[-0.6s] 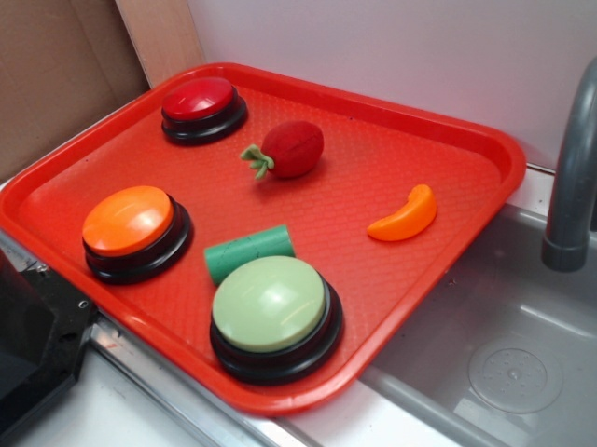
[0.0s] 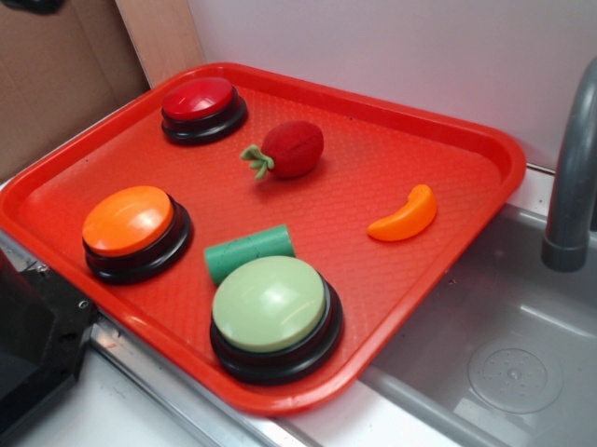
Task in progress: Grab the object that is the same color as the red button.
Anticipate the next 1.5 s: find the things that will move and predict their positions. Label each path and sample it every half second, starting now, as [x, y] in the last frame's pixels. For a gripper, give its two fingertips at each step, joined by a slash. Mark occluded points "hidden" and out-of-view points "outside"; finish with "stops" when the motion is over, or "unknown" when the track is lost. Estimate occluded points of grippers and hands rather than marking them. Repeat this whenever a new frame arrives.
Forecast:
robot's right gripper: outside/[47, 16] [148, 70]/[203, 85] [235, 125]/[287, 142] [260, 153]/[308, 173]

